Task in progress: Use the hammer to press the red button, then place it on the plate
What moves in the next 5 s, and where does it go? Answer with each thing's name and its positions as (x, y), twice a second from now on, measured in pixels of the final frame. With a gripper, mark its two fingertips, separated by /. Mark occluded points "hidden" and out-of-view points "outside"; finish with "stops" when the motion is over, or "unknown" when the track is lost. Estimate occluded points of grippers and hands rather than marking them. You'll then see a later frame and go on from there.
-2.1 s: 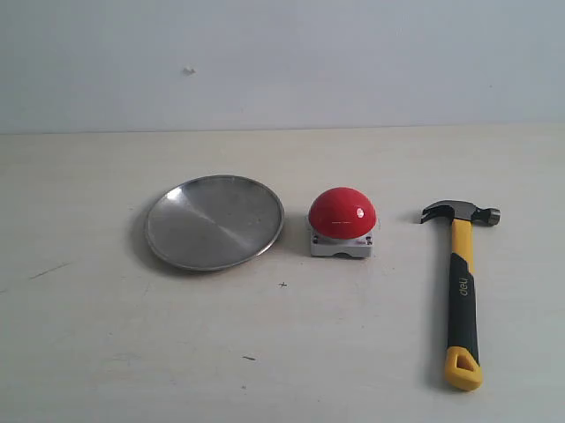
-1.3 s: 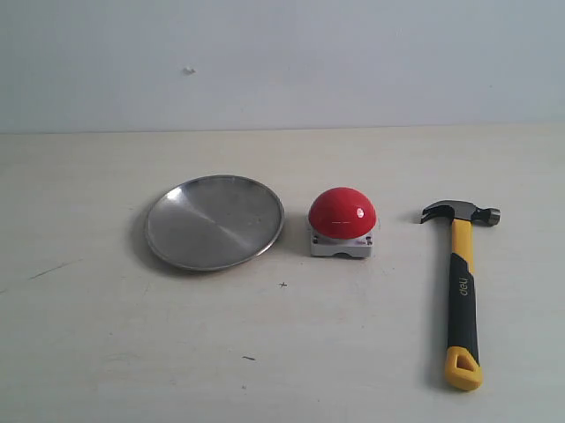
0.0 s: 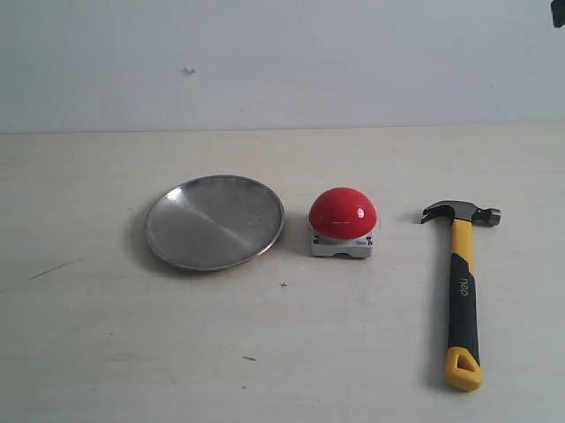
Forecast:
robot's right gripper: outside (507, 177)/(545, 182) (474, 222)/(517, 229) (457, 218)/(500, 228) (446, 211)/(488, 222) (443, 222)/(485, 233) (429, 210)/(469, 223) (437, 211)/(480, 222) (438, 234)/(479, 244) (435, 232)/(476, 241) (441, 232)/(472, 239)

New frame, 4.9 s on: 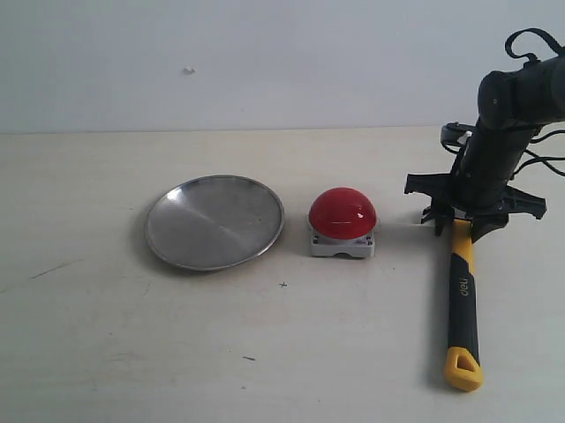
yellow and black claw hammer: (462, 291) (470, 291) (490, 286) (477, 260) (409, 241) (340, 221) (258, 198) (247, 197) (236, 195) (225, 193) (227, 189)
robot's left gripper: outside outside outside outside outside outside outside outside outside (166, 246)/(176, 244) (190, 243)/(218, 249)
robot's right gripper: (437, 231)/(475, 240) (446, 233)/(470, 236) (455, 217)/(480, 218) (437, 188)/(461, 189) (375, 164)/(397, 169) (315, 139)/(333, 148) (247, 108)/(265, 120) (210, 107)/(228, 118) (211, 109)/(230, 120) (220, 102)/(239, 113) (223, 99)/(242, 111)

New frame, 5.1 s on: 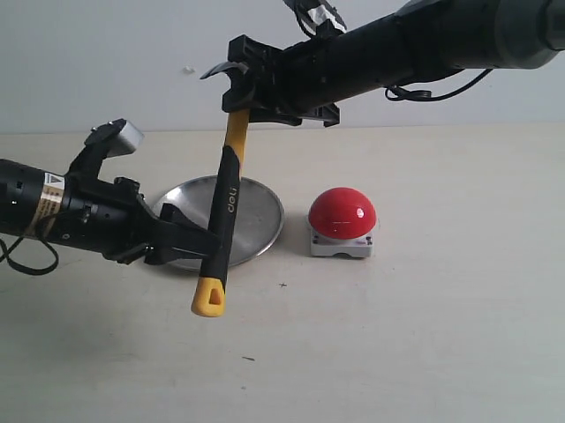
yellow and black claw hammer: (228, 189) (227, 189) (227, 189) (227, 191) (224, 189) (217, 181) (214, 177) (218, 182) (221, 186) (218, 176) (213, 167)
robot's left gripper: (193, 243)/(222, 249) (223, 237)/(256, 247) (231, 260)/(264, 267) (236, 253)/(269, 260) (246, 252)/(261, 256) (235, 241)/(250, 244) (225, 237)/(238, 240) (221, 236)/(234, 238) (219, 233)/(232, 235) (218, 232)/(231, 234) (210, 211)/(224, 211)
robot's right gripper: (223, 99)/(242, 111) (223, 99)/(242, 111) (223, 100)/(242, 111) (223, 102)/(242, 114) (222, 100)/(241, 112) (222, 94)/(241, 106) (226, 96)/(246, 110) (236, 121)/(264, 135) (235, 146)/(271, 159) (254, 112)/(295, 121) (434, 112)/(437, 112)

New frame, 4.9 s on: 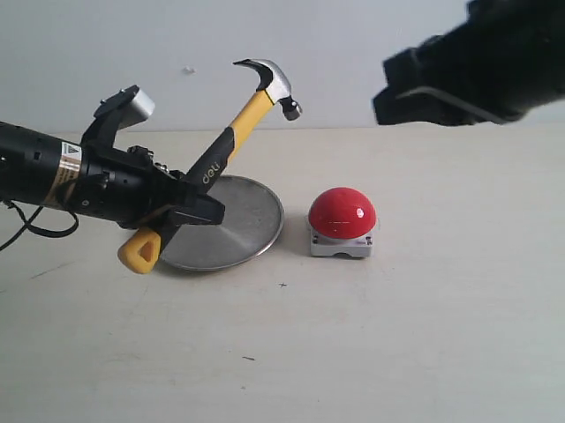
yellow and black claw hammer: (214, 162) (210, 185) (250, 188) (244, 178) (219, 144) (158, 123) (111, 164) (211, 203) (258, 204) (266, 210) (266, 212)
robot's left gripper: (214, 213)/(228, 213) (206, 240)/(222, 246) (234, 249)/(252, 258) (233, 239)/(250, 248) (207, 204)/(225, 214) (143, 151)/(163, 167) (71, 221)/(93, 235) (170, 270)/(189, 284) (230, 263)/(249, 275) (240, 258)/(259, 270) (240, 258)/(259, 270)
robot's right gripper: (377, 109)/(393, 108) outside outside outside outside outside outside outside outside stops

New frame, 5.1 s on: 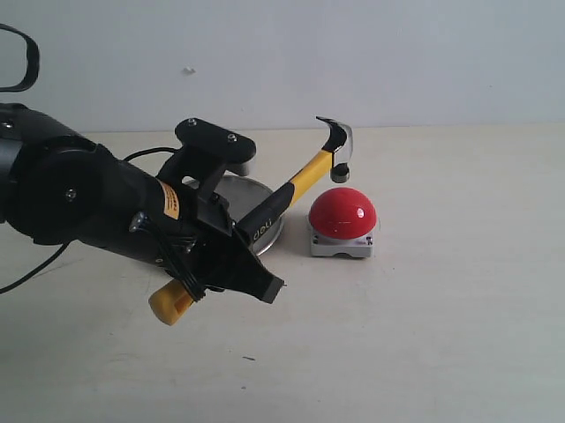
yellow and black claw hammer: (266, 212) (273, 154) (282, 150) (289, 206) (282, 85) (177, 151) (153, 144) (146, 168) (159, 174) (175, 180) (197, 185)
robot's left gripper: (240, 258)/(259, 270) (242, 236)/(261, 248) (254, 148)/(275, 158) (256, 277)/(273, 288) (257, 140)/(278, 149) (164, 206)/(185, 210) (161, 193)/(177, 190) (155, 222)/(168, 217) (166, 215)/(179, 207) (182, 219)/(194, 211) (207, 229)/(219, 221)

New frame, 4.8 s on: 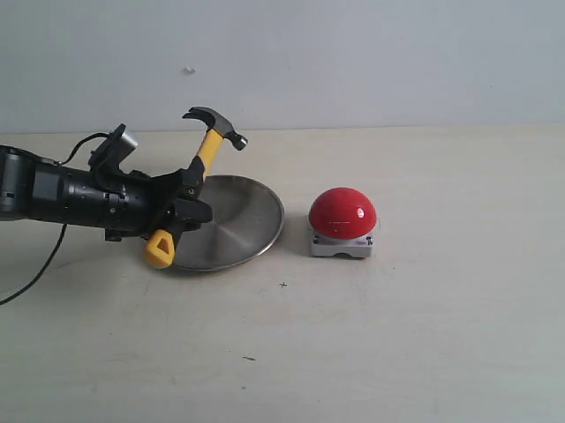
yellow and black claw hammer: (195, 180) (202, 196) (208, 208) (211, 210) (217, 215) stops
robot's left gripper: (203, 219)/(214, 211) (212, 236)/(223, 228) (215, 243)/(227, 235) (219, 251)/(231, 243) (214, 254)/(239, 235) (203, 251)/(227, 229) (173, 212)/(185, 197) (69, 148)/(70, 148) outside outside outside

